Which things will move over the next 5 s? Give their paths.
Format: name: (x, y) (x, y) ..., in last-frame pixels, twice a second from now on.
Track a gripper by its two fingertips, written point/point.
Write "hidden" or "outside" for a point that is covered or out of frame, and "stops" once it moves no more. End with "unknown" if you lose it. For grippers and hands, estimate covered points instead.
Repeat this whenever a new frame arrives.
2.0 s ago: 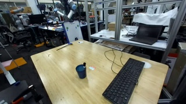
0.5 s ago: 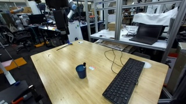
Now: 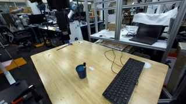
gripper: (68, 39)/(69, 34) (76, 48)/(74, 42) (86, 59)/(81, 51) (85, 60)/(83, 53) (85, 64)/(84, 57) (85, 66)/(85, 59) (84, 66)/(83, 59) (84, 69)/(82, 62) (84, 69)/(81, 62) (85, 69)/(83, 62) (86, 69)/(84, 65)

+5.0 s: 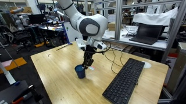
black and white marker: (83, 70) (80, 70) (79, 70) (79, 70) (79, 70) (79, 70) (79, 70) (80, 71) (82, 69) (84, 58) (82, 53)
gripper: (86, 69)/(84, 65) (85, 67)/(85, 66) (86, 64)/(85, 61) (82, 61)/(80, 54) (76, 63)/(75, 56) (77, 68)/(76, 61) (77, 69)/(77, 64) (79, 71)/(79, 67) (82, 67)/(81, 66) (84, 55)/(83, 54) (83, 48)/(82, 47)

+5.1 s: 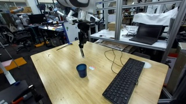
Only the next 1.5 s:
black and white marker: (82, 52) (81, 54) (86, 54) (83, 58)
gripper: (82, 48)/(81, 47) (81, 51)/(79, 50) (84, 51)/(83, 51) (82, 55)/(80, 54)

